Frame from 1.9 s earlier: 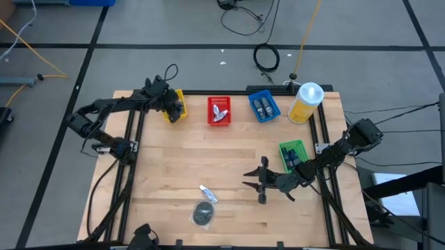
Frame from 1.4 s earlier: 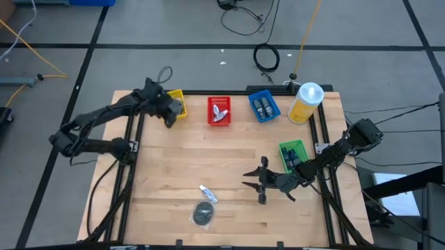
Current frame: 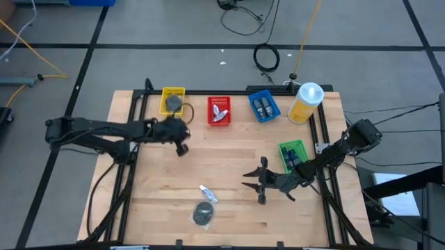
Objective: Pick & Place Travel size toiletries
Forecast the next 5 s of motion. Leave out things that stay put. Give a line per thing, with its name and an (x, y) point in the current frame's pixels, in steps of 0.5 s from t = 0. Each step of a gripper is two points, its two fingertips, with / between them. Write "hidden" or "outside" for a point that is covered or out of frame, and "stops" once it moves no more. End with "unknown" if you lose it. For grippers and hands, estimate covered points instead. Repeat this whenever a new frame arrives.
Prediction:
small white toothpaste tube: (209, 194) (209, 194) (209, 194) (209, 194) (209, 194) (209, 194) (214, 190) (226, 143) (219, 109) stops
robot's left gripper: (190, 134)/(190, 134) (204, 170)/(204, 170) (206, 181)/(206, 182) (211, 185)/(211, 186) (211, 187)/(209, 197) (207, 185)/(204, 195) (208, 191)/(207, 193) (221, 146)/(222, 148) (211, 107)/(213, 109) (210, 109)/(212, 110) (214, 111)/(219, 113)
robot's right gripper: (242, 182)/(243, 176) (232, 198)/(232, 191) (218, 206)/(218, 193) (220, 200)/(222, 188) (227, 203)/(228, 192) (230, 201)/(231, 190) stops

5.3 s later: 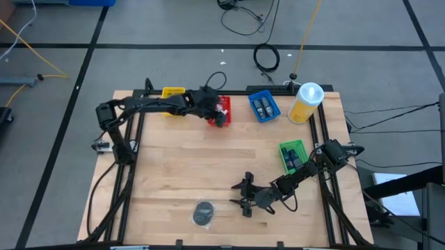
black disc in clear wrapper: (203, 213) (203, 213) (203, 213) (203, 213) (203, 213) (203, 213) (203, 213) (202, 216) (194, 186) (183, 147) hidden
robot's left gripper: (220, 114)/(226, 118) (235, 158)/(236, 165) (221, 198)/(221, 206) (203, 217)/(202, 225) (204, 225)/(202, 232) (202, 217)/(199, 233) (207, 200)/(210, 213) (211, 203)/(211, 210) (204, 203)/(204, 203) (190, 139)/(190, 139) (183, 88)/(183, 88)
robot's right gripper: (229, 200)/(230, 189) (231, 204)/(232, 193) (231, 209)/(231, 197) (231, 209)/(231, 197) (230, 210)/(231, 197) (235, 216)/(234, 203) (241, 212)/(241, 199) (241, 212)/(241, 199) (241, 212)/(241, 199) (241, 212)/(241, 199) (242, 208)/(242, 196)

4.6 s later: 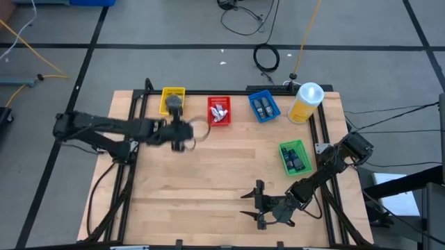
black disc in clear wrapper: (181, 139) hidden hidden (174, 101) (173, 102) (171, 102) (170, 102) hidden hidden hidden (170, 101)
robot's left gripper: (189, 125)/(189, 126) (181, 83)/(181, 83) (179, 94)/(179, 94) (178, 102)/(181, 110) (178, 91)/(178, 92) (175, 103)/(175, 103) (181, 95)/(181, 95) (201, 111)/(201, 112) (205, 129)/(205, 129) stops
robot's right gripper: (241, 212)/(241, 199) (242, 205)/(243, 193) (241, 200)/(241, 188) (240, 200)/(241, 188) (241, 200)/(241, 188) (241, 200)/(241, 188) (241, 198)/(242, 187) (267, 176)/(267, 175) (275, 168)/(275, 168) (283, 165)/(283, 164) (284, 168)/(284, 168)

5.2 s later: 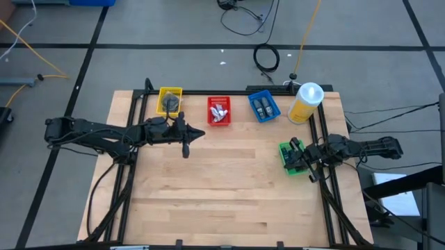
robot's left gripper: (205, 132)/(206, 133) (205, 132)/(206, 133) (188, 139)/(188, 140) (175, 149)/(175, 150) (174, 147)/(174, 148) stops
robot's right gripper: (284, 168)/(284, 168) (284, 168)/(284, 168) (284, 168)/(284, 168) (284, 168)/(284, 168) (284, 168)/(284, 168) (284, 168)/(284, 168) (284, 168)/(284, 168) (282, 161)/(282, 161) (279, 152)/(279, 151) stops

